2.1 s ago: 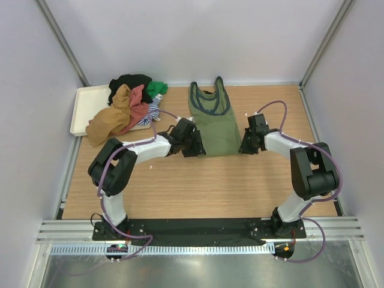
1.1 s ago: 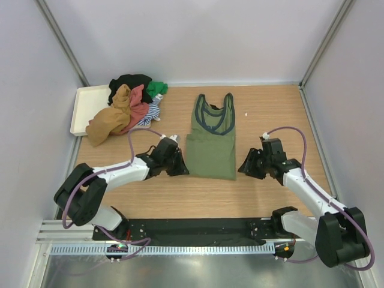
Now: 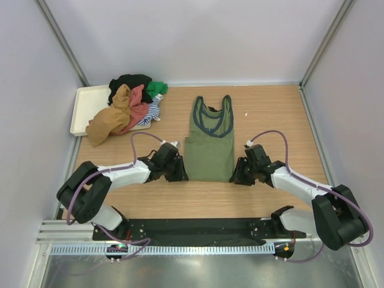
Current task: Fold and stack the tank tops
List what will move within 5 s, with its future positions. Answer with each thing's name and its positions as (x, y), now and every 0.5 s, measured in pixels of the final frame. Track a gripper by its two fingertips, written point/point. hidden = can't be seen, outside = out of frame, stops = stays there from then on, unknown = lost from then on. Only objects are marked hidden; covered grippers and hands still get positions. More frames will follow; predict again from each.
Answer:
olive green tank top with navy trim: (210, 143) (209, 149) (207, 157) (208, 164) (216, 172) (220, 170) (221, 166) (219, 160) (215, 155) (211, 150) (211, 150)
robot's left gripper: (184, 179)/(188, 179) (190, 182)/(190, 182) (188, 191)/(188, 191) (194, 198)/(194, 198) (208, 209)/(208, 209) (218, 205)/(218, 205) (208, 176)/(209, 176) (196, 157)/(196, 156) (188, 150)/(188, 150) (174, 147)/(183, 139) (179, 146)/(184, 143)
robot's right gripper: (231, 181)/(235, 182) (233, 183)/(233, 183) (237, 176)/(237, 176) (240, 177)/(240, 177) (250, 171)/(250, 171) (252, 164)/(252, 164) (244, 145)/(244, 145) (232, 129)/(232, 129) (220, 121)/(220, 121) (205, 113)/(216, 118) (223, 132)/(235, 136)

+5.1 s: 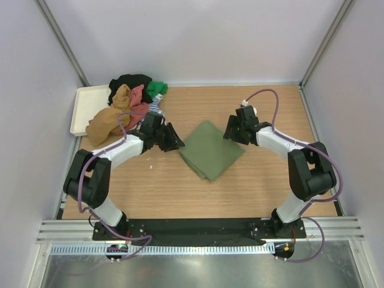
olive green tank top with navy trim: (211, 150) (210, 151) (209, 152) (209, 152) (209, 153) (209, 153) (211, 153) (213, 153) (216, 153) (243, 152) (274, 152)
robot's left gripper: (179, 147)/(184, 145) (186, 136)/(190, 134) (187, 133)/(194, 130) (200, 157)/(205, 155) (197, 166)/(202, 165) (200, 151)/(206, 149) (191, 137)/(197, 134) (161, 126)/(175, 120) (127, 131)/(140, 120) (113, 128)/(125, 114) (113, 127)/(121, 113)
robot's right gripper: (224, 137)/(236, 140) (225, 160)/(233, 162) (230, 143)/(232, 144) (201, 128)/(201, 128) (201, 130)/(202, 130) (215, 125)/(216, 126) (222, 135)/(225, 137) (236, 141)/(246, 148) (232, 152)/(238, 155) (269, 150)/(272, 154) (289, 148)/(298, 166)

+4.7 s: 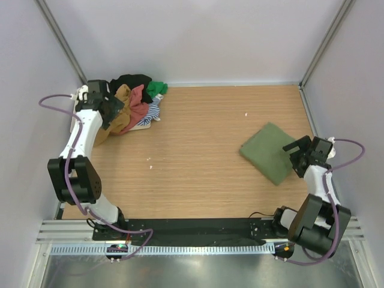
tan tank top: (110, 118) (124, 112) (137, 106) (202, 161) (236, 193) (236, 193) (236, 193) (236, 193) (225, 191) (201, 185) (201, 185)
robot's left gripper: (110, 124)/(120, 109) (119, 123)/(119, 123) (125, 76)/(125, 76) (197, 128)/(205, 126) (159, 148)/(179, 141) (183, 168)/(198, 166) (213, 186)/(224, 188) (220, 190)/(221, 191) (173, 148)/(173, 148) (151, 146)/(151, 146) (152, 142)/(153, 142)
robot's right gripper: (285, 149)/(294, 166) (290, 145)/(300, 163) (276, 139)/(287, 153) (254, 137)/(268, 147) (250, 148)/(262, 155) (240, 162)/(251, 168) (244, 156)/(255, 163) (246, 157)/(257, 164) (243, 160)/(253, 166) (229, 171)/(240, 174) (226, 174)/(240, 176)

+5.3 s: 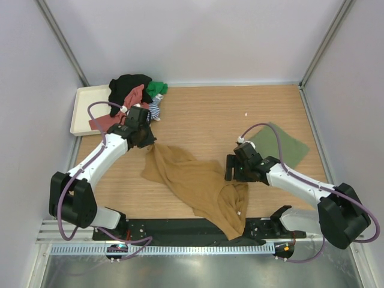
tan tank top: (201, 185) (201, 185) (195, 168) (193, 159) (193, 168) (200, 163) (198, 162) (198, 162) (196, 162) (193, 162) (193, 162)
robot's left gripper: (152, 142)/(152, 142) (149, 155)/(150, 155) (150, 128)/(150, 128) (138, 142)/(138, 142) (148, 131)/(150, 130) (147, 156)/(158, 152) (152, 179)/(163, 174) (153, 181)/(163, 176) (151, 183)/(159, 179) (151, 188)/(157, 185) (154, 190)/(159, 188)
robot's right gripper: (226, 178)/(241, 178) (230, 179)/(230, 179) (227, 141)/(227, 141) (233, 148)/(233, 148) (232, 126)/(242, 127) (226, 161)/(237, 162) (219, 195)/(228, 195) (216, 191)/(221, 191) (220, 189)/(220, 189) (229, 175)/(229, 175) (228, 176)/(228, 176)

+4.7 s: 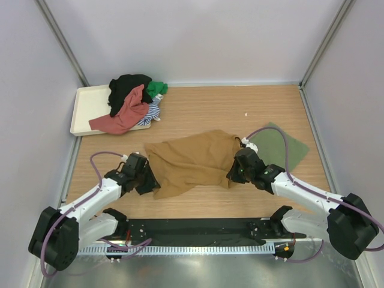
olive green tank top with navy trim: (274, 152) (274, 152) (274, 152) (274, 152) (274, 152) (274, 152) (274, 152) (275, 152) (281, 147) (287, 142) (287, 142)
tan tank top: (193, 162) (193, 162) (191, 149) (184, 134) (189, 157) (194, 176) (191, 170) stops
robot's left gripper: (153, 189)/(159, 186) (157, 189)/(157, 189) (154, 151)/(154, 151) (133, 119)/(133, 119) (116, 129)/(116, 129) (145, 138)/(146, 137) (137, 125)/(152, 116) (139, 148)/(157, 138) (145, 166)/(162, 158) (153, 173)/(171, 168) (153, 178)/(171, 171)
robot's right gripper: (228, 176)/(228, 176) (228, 175)/(228, 175) (234, 138)/(234, 138) (238, 113)/(238, 113) (251, 127)/(251, 127) (223, 127)/(226, 128) (233, 133)/(243, 137) (248, 160)/(255, 164) (262, 149)/(268, 155) (241, 147)/(250, 154) (235, 155)/(238, 158)

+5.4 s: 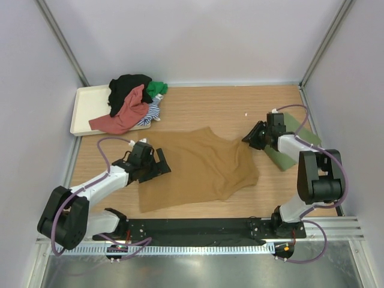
robot's left gripper: (152, 177)/(170, 170) (153, 175)/(170, 168) (146, 177)/(163, 169) (143, 178)/(161, 170) (141, 181)/(159, 172) (135, 174)/(154, 165) (139, 144)/(151, 137) (138, 139)/(150, 133) (137, 139)/(150, 133) (142, 141)/(154, 135) (148, 133)/(157, 129)
robot's right gripper: (243, 140)/(247, 144) (244, 139)/(248, 142) (240, 139)/(246, 144) (248, 133)/(248, 133) (248, 124)/(257, 132) (240, 126)/(250, 131) (217, 119)/(226, 122) (207, 118)/(215, 120) (211, 123)/(211, 123) (215, 126)/(215, 126) (217, 129)/(217, 129)

